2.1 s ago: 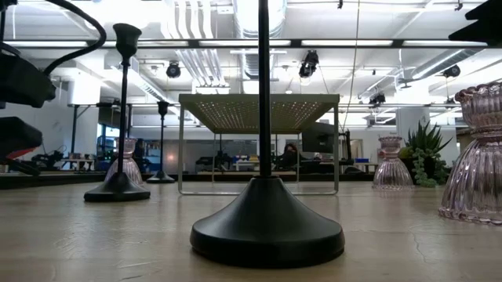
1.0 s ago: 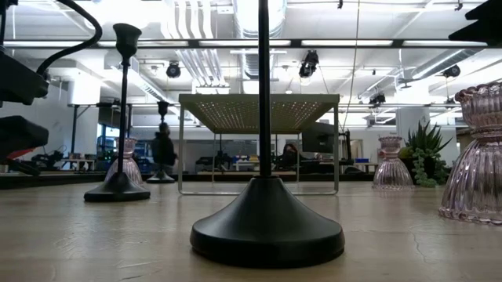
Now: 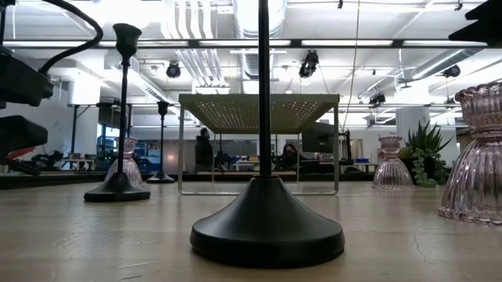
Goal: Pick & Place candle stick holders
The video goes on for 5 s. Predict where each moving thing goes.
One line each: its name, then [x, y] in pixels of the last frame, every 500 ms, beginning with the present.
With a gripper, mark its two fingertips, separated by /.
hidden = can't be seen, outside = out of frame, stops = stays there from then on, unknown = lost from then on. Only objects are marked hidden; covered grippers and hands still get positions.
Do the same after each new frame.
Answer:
clear glass candle holder: hidden hidden hidden hidden [65, 53] [129, 57] [189, 71] [210, 90] hidden hidden hidden
robot's left gripper: outside outside outside outside [58, 73]/[54, 56] [132, 71]/[133, 63] [193, 84]/[195, 82] [213, 102]/[214, 101] [221, 108]/[224, 108] [224, 118]/[226, 119] [229, 115]/[231, 116]

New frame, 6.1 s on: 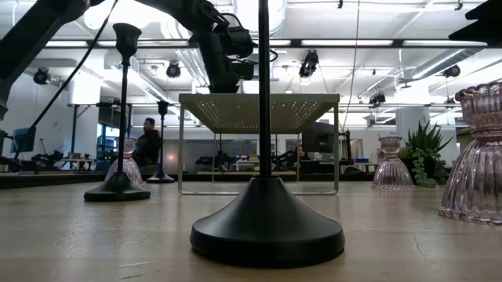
robot's left gripper: [230, 116]/[232, 117] [230, 116]/[233, 116] [230, 114]/[234, 115] [230, 104]/[233, 104] [213, 70]/[217, 64] [161, 5]/outside [139, 5]/outside [130, 35]/[136, 15] [113, 67]/[120, 54] [118, 63]/[133, 60] [136, 77]/[153, 76]

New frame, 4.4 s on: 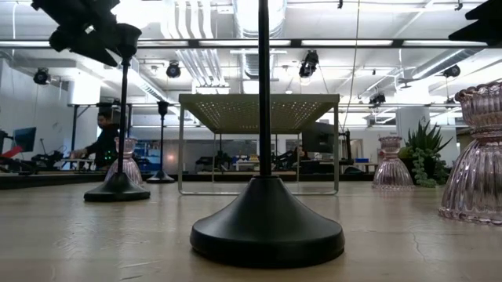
short black candlestick holder: [162, 143] [162, 143] [162, 143] [162, 143] [162, 143] [162, 143] [162, 143] [162, 143] [163, 137] [165, 106] [180, 78]
robot's left gripper: [118, 62]/[132, 57] [135, 76]/[151, 75] [149, 85]/[165, 80] [150, 104]/[167, 105] [142, 119]/[162, 122] [147, 125]/[166, 126] [149, 124]/[168, 124] [158, 129]/[174, 129] [171, 121]/[171, 121] [177, 99]/[178, 99] [190, 18]/[190, 18]

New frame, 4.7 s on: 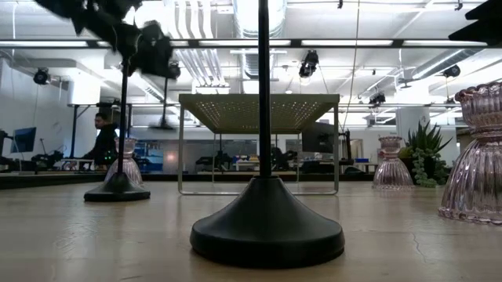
short black candlestick holder: [166, 88] [189, 71] [213, 54] [226, 57] [230, 72] [233, 75] stops
robot's left gripper: [176, 75]/[176, 74] [203, 10]/[203, 9] [228, 33]/[228, 33] [238, 45]/[238, 45] [243, 62]/[243, 62] [245, 64]/[245, 64] [242, 67]/[242, 67] [240, 70]/[242, 67] [222, 72]/[226, 67] [183, 54]/[187, 45] [163, 5]/outside

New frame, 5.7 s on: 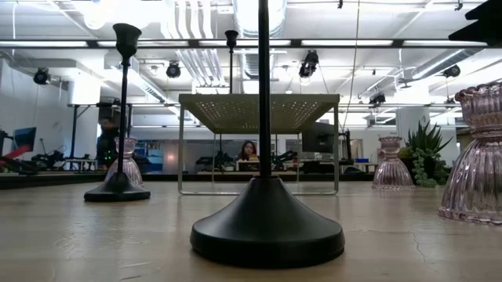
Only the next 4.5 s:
tall black candlestick holder: [267, 134] [267, 134] [267, 134] [268, 132] [269, 129] [271, 126] [274, 65] [274, 26] [268, 42] [264, 56]
robot's left gripper: outside outside outside outside outside outside outside outside [267, 13]/[268, 13] [266, 32]/[267, 32]

